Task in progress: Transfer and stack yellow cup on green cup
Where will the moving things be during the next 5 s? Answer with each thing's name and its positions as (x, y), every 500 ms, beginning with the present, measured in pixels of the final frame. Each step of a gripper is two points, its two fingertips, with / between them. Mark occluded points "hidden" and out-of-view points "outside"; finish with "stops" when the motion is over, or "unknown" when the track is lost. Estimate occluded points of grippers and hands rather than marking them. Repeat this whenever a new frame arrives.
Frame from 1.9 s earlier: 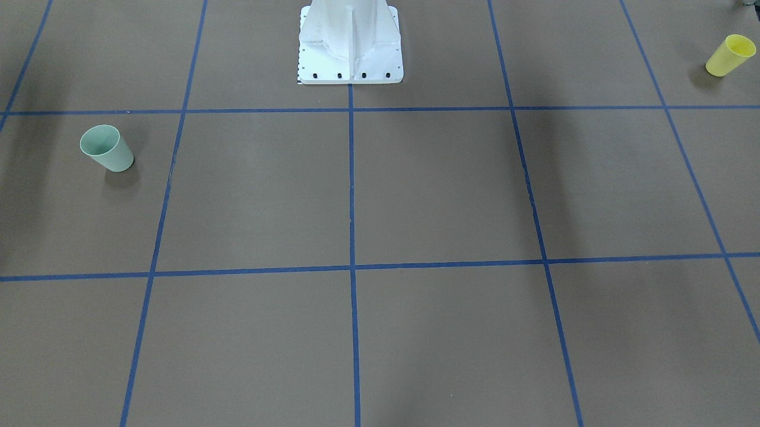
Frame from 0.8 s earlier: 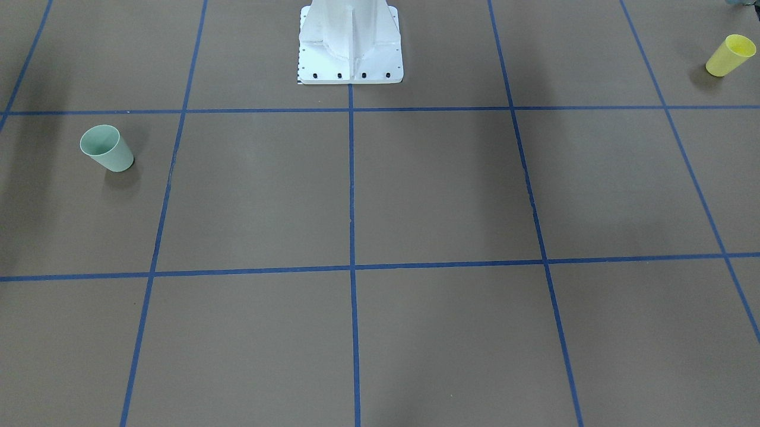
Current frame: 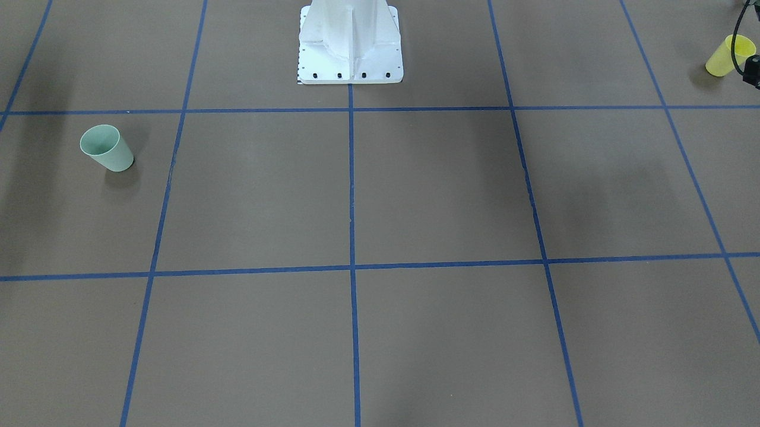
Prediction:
robot's left gripper: outside/(749, 88) (747, 44)/(731, 80) (752, 24)/(752, 61) (717, 36)/(725, 68) (709, 30)/(720, 59) (701, 38)/(715, 65) (710, 40)/(724, 67) (725, 39)/(739, 66) (735, 39)/(749, 66) outside outside

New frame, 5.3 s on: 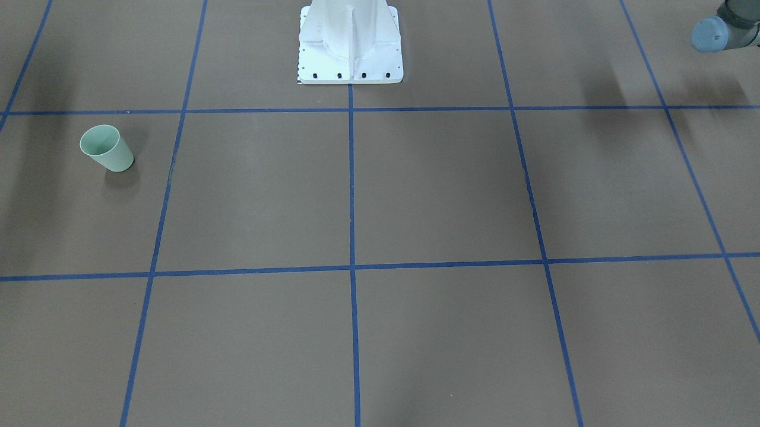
yellow cup: hidden hidden hidden hidden hidden (756, 288) (665, 286) (548, 243) (431, 182) (400, 164) (392, 157)
robot's left gripper: outside outside outside outside outside outside/(756, 301) (646, 298)/(608, 302) (505, 249)/(474, 230) (414, 198)/(391, 169) (396, 186)/(375, 157) (386, 177)/(368, 147)
robot's right gripper: outside outside outside outside outside outside outside outside outside (95, 189)/(49, 203) (233, 169)/(188, 183)

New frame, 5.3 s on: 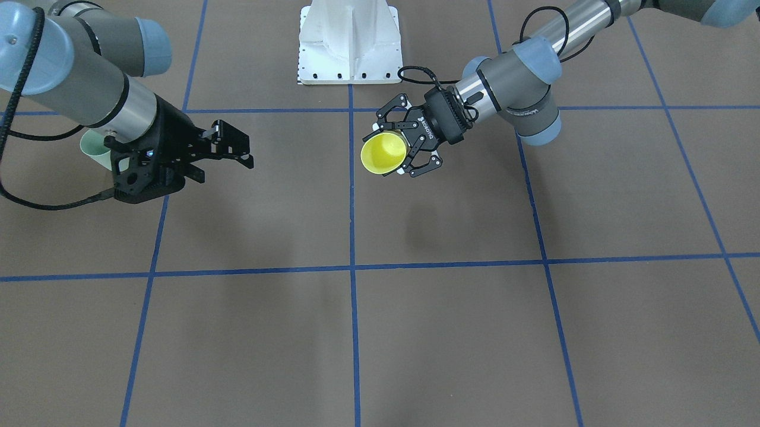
yellow cup: (387, 152) (373, 128) (369, 122) (370, 128) (366, 129) (361, 129) (355, 128) stops
robot's left gripper: (377, 166)/(362, 135) (359, 143)/(350, 110) (360, 145)/(352, 112) (361, 151)/(352, 120) (359, 158)/(351, 129) (349, 155)/(342, 126) (344, 153)/(338, 123) (342, 150)/(335, 121) stops
robot's right gripper: (269, 156)/(226, 171) (296, 139)/(253, 156) (312, 125)/(270, 144) (321, 118)/(280, 139) (330, 113)/(291, 135) (342, 118)/(306, 136) (348, 122)/(313, 138) (345, 128)/(316, 140) (344, 128)/(317, 140) (345, 126)/(321, 137) (342, 128)/(324, 136)

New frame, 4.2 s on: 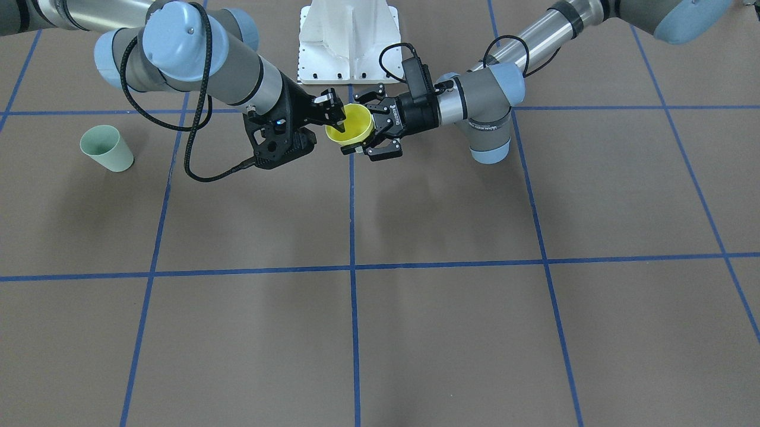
yellow cup: (351, 126) (351, 125) (350, 125) (350, 125) (349, 125) (348, 125) (336, 136) (315, 154) (290, 179) (244, 195) (181, 201)
robot's left gripper: (340, 150)/(334, 121) (339, 149)/(332, 120) (339, 149)/(332, 120) (338, 149)/(332, 119) (340, 151)/(332, 115) (344, 155)/(333, 115) (344, 154)/(334, 115) (346, 155)/(335, 115) (358, 178)/(342, 137) (413, 232)/(383, 192) (532, 281)/(483, 250)
robot's right gripper: (344, 127)/(319, 138) (345, 126)/(322, 136) (337, 131)/(330, 134) (334, 131)/(332, 132) (334, 131)/(332, 132) (333, 132)/(331, 133) (320, 142)/(318, 143) (299, 156)/(297, 157) (276, 178)/(274, 178) (243, 206)/(241, 206) (181, 233)/(179, 233)

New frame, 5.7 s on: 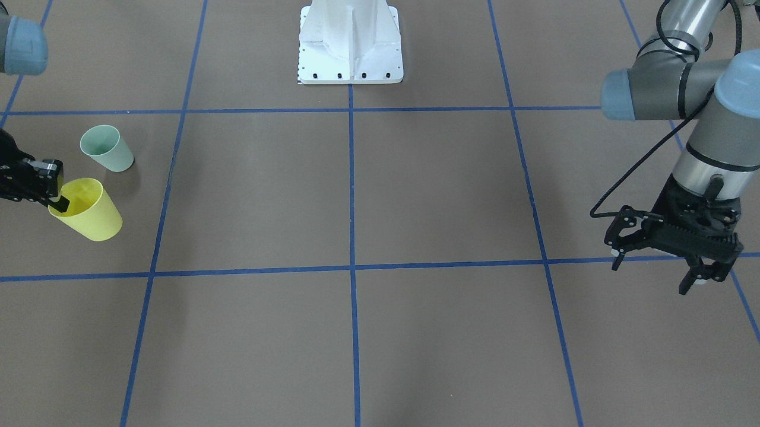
yellow cup: (88, 210) (86, 181) (84, 152) (84, 130) (90, 131) (94, 136) (98, 140) stops
robot's left gripper: (678, 290)/(616, 268) (715, 280)/(653, 258) (729, 265)/(671, 246) (730, 262)/(672, 243) (731, 262)/(673, 243) (728, 260)/(670, 241) (730, 260)/(672, 241) outside/(715, 234) outside outside outside
robot's right gripper: (69, 213)/(67, 213) (60, 153)/(57, 153) (58, 135)/(56, 135) (69, 130)/(66, 130) (74, 131)/(72, 131) (75, 134)/(73, 134) (92, 133)/(65, 136) (52, 141)/outside outside outside outside

